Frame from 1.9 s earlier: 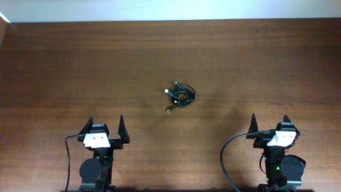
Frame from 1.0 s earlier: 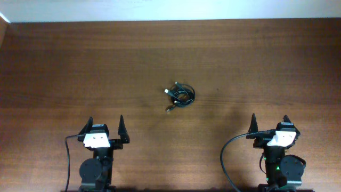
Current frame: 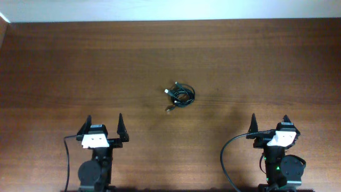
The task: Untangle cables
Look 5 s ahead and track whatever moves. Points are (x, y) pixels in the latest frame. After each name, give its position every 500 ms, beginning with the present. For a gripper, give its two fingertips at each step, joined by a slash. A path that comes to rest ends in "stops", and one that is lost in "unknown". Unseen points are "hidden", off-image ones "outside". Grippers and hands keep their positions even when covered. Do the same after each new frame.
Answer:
robot's left gripper: (91, 116)/(120, 114) (86, 106)/(120, 111) (112, 81)/(140, 91) (146, 85)/(169, 91) (156, 92)/(178, 97) (151, 91)/(174, 95) (127, 87)/(151, 83) stops
robot's right gripper: (254, 115)/(284, 116) (254, 115)/(284, 116) (254, 115)/(284, 116) (254, 115)/(284, 116) (254, 113)/(284, 114) (239, 123)/(261, 109) (234, 92)/(254, 92) (194, 96)/(206, 101) (187, 98)/(198, 103) (183, 97)/(192, 103) (183, 96)/(191, 101)

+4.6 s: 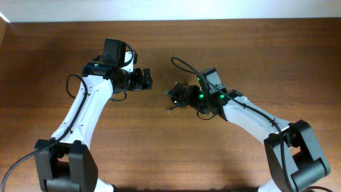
bundle of black cables: (181, 96) (180, 96) (180, 95) (176, 100) (164, 97) (186, 87) (186, 85) (187, 82) (188, 80) (192, 80) (195, 80)
robot's left gripper: (128, 86)/(151, 82) (128, 86)/(151, 82) (128, 86)/(151, 82) (128, 85)/(151, 82) (141, 88)/(163, 84) (143, 89)/(165, 85) (159, 91)/(180, 91) (161, 93)/(183, 94) (169, 86)/(171, 86) (160, 86)/(160, 86) (147, 86)/(147, 86)
robot's right gripper: (183, 97)/(192, 103) (184, 96)/(191, 101) (187, 97)/(193, 100) (185, 94)/(185, 94) (167, 80)/(167, 80) (190, 64)/(190, 64) (191, 67)/(191, 67) (191, 61)/(191, 61) (190, 63)/(190, 63) (197, 75)/(197, 75) (223, 66)/(223, 67)

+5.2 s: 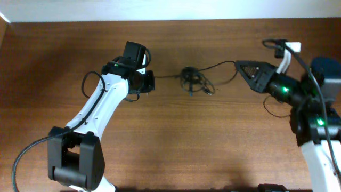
bundle of black cables: (196, 79) (193, 85) (190, 90) (189, 94) (196, 92) (199, 87) (200, 85) (200, 86) (199, 88) (199, 88) (197, 85)
robot's left gripper: (144, 86)/(149, 85) (151, 88)/(166, 85) (159, 89)/(175, 82) (165, 91)/(178, 83) (172, 97)/(186, 90) (172, 99)/(186, 92) (172, 99)/(187, 92) (171, 94)/(186, 88) (172, 90)/(186, 84) (175, 91)/(186, 86) (174, 92)/(186, 87)
robot's right gripper: (238, 63)/(238, 63) (221, 69)/(221, 69) (202, 70)/(202, 70) (202, 64)/(202, 64) (202, 62)/(202, 62) (202, 59)/(202, 59) (203, 55)/(203, 55) (202, 56)/(202, 56) (199, 58)/(199, 58) (197, 59)/(197, 59) (193, 52)/(193, 52)

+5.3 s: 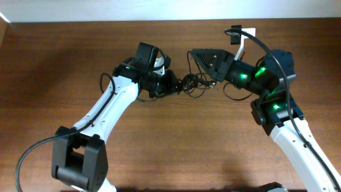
bundle of black cables: (196, 82) (184, 84) (193, 86) (202, 88) (194, 91) (177, 114) (176, 115) (176, 115) (176, 115) (175, 112) (173, 104)
robot's left gripper: (178, 90)/(182, 88) (164, 90)/(164, 90) (144, 90)/(144, 90) (148, 90)/(156, 88) (144, 93)/(168, 85) (145, 92)/(167, 86) (141, 93)/(165, 85) (128, 92)/(151, 82) (120, 94)/(142, 83) (120, 94)/(142, 83) (140, 90)/(162, 86)
robot's right gripper: (193, 52)/(193, 52) (195, 53)/(195, 53) (233, 69)/(233, 69) (229, 73)/(229, 73) (194, 52)/(194, 52) (192, 61)/(192, 61) (200, 79)/(205, 83) (180, 105)/(194, 110) (179, 111)/(191, 119) (179, 113)/(179, 113) (165, 89)/(165, 89)

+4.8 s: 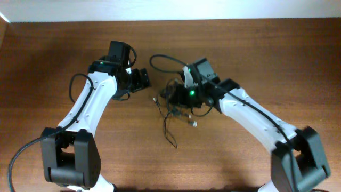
bundle of black cables: (173, 108) (172, 98) (170, 89) (169, 85) (167, 84) (166, 83) (183, 68) (189, 75) (197, 76) (181, 76) (166, 83)
robot's left gripper: (126, 92)/(148, 83) (146, 88)/(166, 86) (145, 86)/(159, 83) (129, 88)/(144, 84) (134, 82)/(154, 77) (156, 78)/(156, 78) (176, 62)/(176, 62) (195, 63)/(195, 63) (200, 60)/(200, 60) (176, 55)/(176, 55) (171, 57)/(171, 57)
robot's right gripper: (170, 100)/(170, 100) (161, 89)/(161, 89) (179, 74)/(179, 74) (235, 50)/(236, 50) (216, 60)/(222, 62) (208, 71)/(216, 73) (201, 75)/(208, 77) (188, 70)/(194, 71) (192, 74)/(192, 74) (211, 75)/(212, 75) (226, 75)/(228, 76)

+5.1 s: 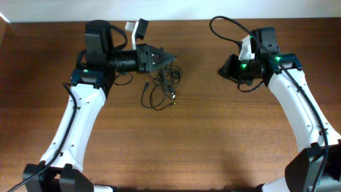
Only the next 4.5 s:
bundle of black cables: (163, 85) (166, 86) (168, 86) (170, 86) (172, 86) (171, 87) (167, 87) (166, 87) (168, 89) (173, 88)
robot's left gripper: (173, 58)/(174, 58) (184, 63)/(185, 63) (186, 66)/(186, 66) (184, 66)/(184, 66) (146, 73)/(146, 73) (124, 78)/(129, 75) (134, 83)/(146, 78) (145, 88)/(152, 85) (165, 82)/(165, 82) (186, 67)/(186, 67)
robot's right gripper: (218, 71)/(223, 73) (187, 70)/(201, 75) (174, 72)/(190, 77) (187, 85)/(187, 85) (219, 84)/(219, 85) (219, 85)/(219, 85) (207, 80)/(215, 85) (189, 85)/(202, 89) (187, 86)/(202, 90) (185, 80)/(199, 85)

